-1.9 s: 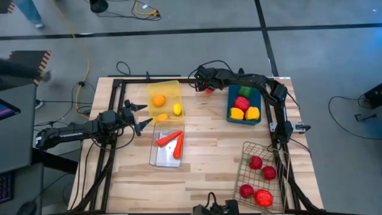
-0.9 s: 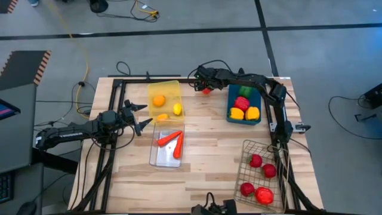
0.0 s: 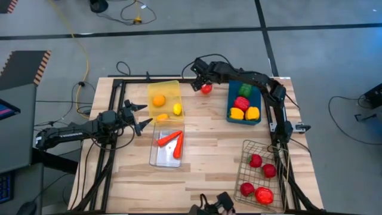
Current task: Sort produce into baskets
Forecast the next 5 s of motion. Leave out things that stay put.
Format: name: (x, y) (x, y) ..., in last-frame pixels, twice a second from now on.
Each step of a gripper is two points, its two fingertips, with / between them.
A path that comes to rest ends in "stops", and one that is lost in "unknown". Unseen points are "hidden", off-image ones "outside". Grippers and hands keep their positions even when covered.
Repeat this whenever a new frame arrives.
red-orange tomato: (206, 88) (206, 89) (206, 89) (205, 89) (205, 91) (206, 93) (207, 96) (213, 115) (221, 139) (230, 156) (241, 165)
robot's right gripper: (198, 83)/(209, 77) (199, 87)/(210, 80) (198, 91)/(209, 84) (198, 91)/(209, 85) (200, 91)/(208, 86) (201, 95)/(209, 89) (201, 96)/(211, 90) (207, 114)/(218, 107) (217, 143)/(229, 136) (227, 164)/(240, 159) (241, 179)/(254, 176)

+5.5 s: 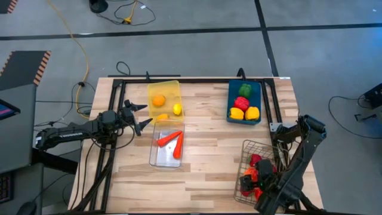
robot's right gripper: (247, 179)/(262, 177) (240, 175)/(256, 172) (213, 140)/(225, 132) (193, 107)/(199, 96) (200, 85)/(201, 83) (218, 93)/(219, 92) (229, 105)/(230, 105) (236, 113)/(236, 113) (240, 117)/(240, 116) (239, 120)/(239, 119) (237, 121)/(237, 120)

